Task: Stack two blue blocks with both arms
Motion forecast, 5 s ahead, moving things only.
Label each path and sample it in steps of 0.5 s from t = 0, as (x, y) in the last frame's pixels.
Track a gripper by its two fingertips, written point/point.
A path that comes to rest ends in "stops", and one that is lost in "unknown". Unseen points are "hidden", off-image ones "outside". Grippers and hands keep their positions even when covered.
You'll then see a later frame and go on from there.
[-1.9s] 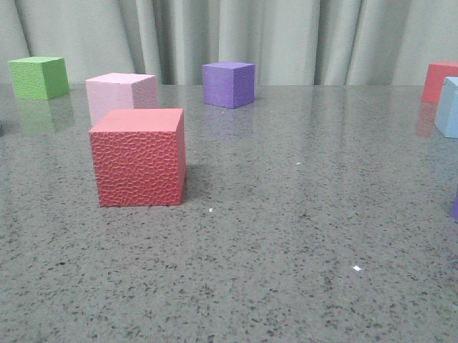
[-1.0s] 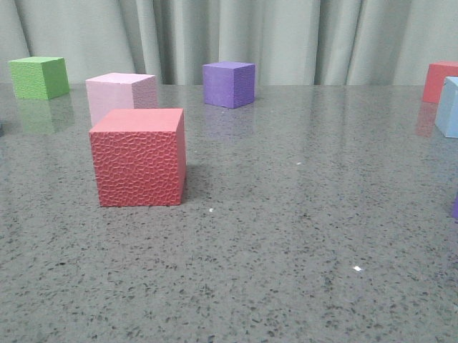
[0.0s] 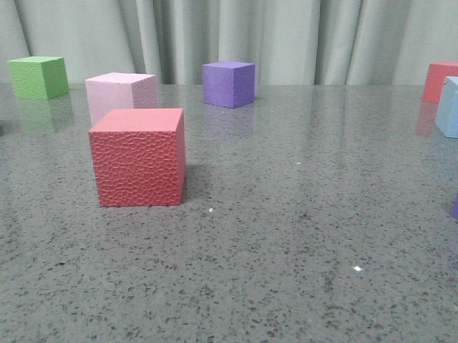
robot's right gripper: outside outside outside outside outside outside outside outside (456, 69)/outside (445, 98)/outside (448, 102)/outside

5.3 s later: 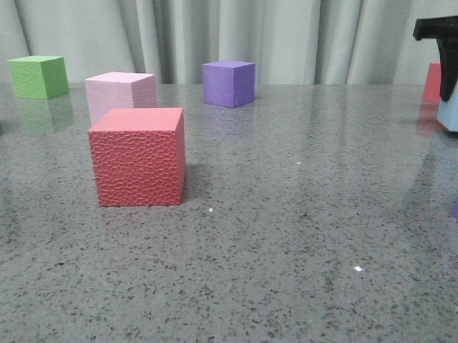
light blue block: (457, 101) (396, 57) (338, 61) (283, 93) (274, 95) (273, 100) (272, 106) (270, 109) stops
robot's right gripper: (452, 96)/outside (379, 34)/(423, 37) (304, 33)/(346, 40) (260, 86)/(300, 92) (252, 86)/(292, 93) (252, 91)/(291, 97) (252, 99)/(292, 105) (244, 101)/(292, 108) (245, 58)/(293, 66) (248, 24)/(296, 31) outside

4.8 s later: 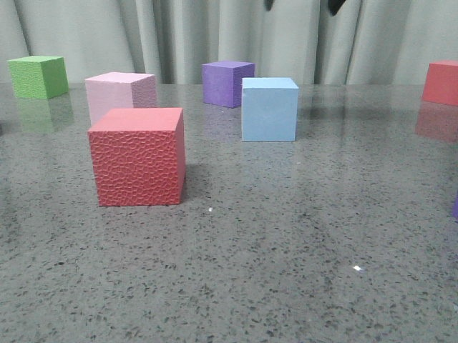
robot's right gripper: (281, 5)/(328, 11) outside outside outside outside outside outside outside outside outside outside

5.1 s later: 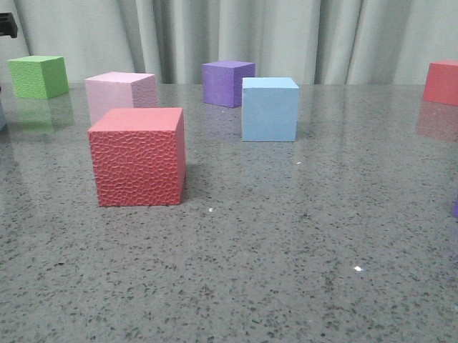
light blue block: (0, 111) (0, 86) (1, 41) (18, 5) (79, 2) (143, 0) (201, 0) (220, 2) (231, 1) (247, 2) (261, 14)

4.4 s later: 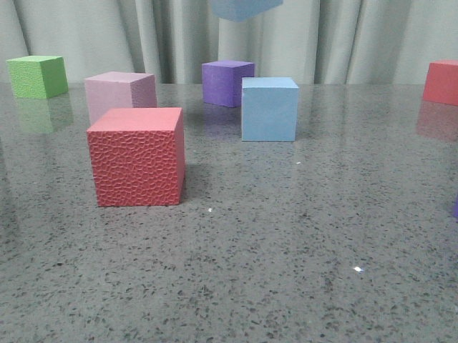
light blue block: (245, 0) (259, 13) (272, 25) (263, 28) (268, 26) (264, 36) (264, 40) (265, 40) (267, 39) (265, 47) (265, 49)
robot's left gripper: outside outside outside outside outside outside outside/(257, 7) (251, 6)/(258, 15) outside/(259, 6) (252, 7)/(257, 16) (252, 11)/(257, 21)

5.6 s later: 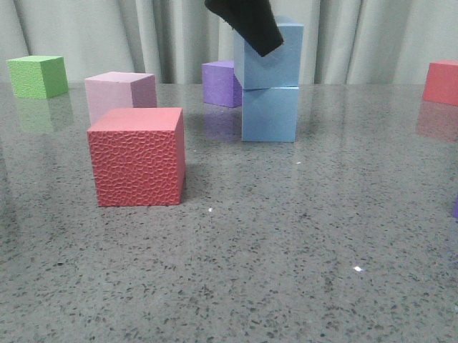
robot's left gripper: (251, 9)/(258, 23) outside/(260, 9) outside outside outside outside outside outside outside outside outside

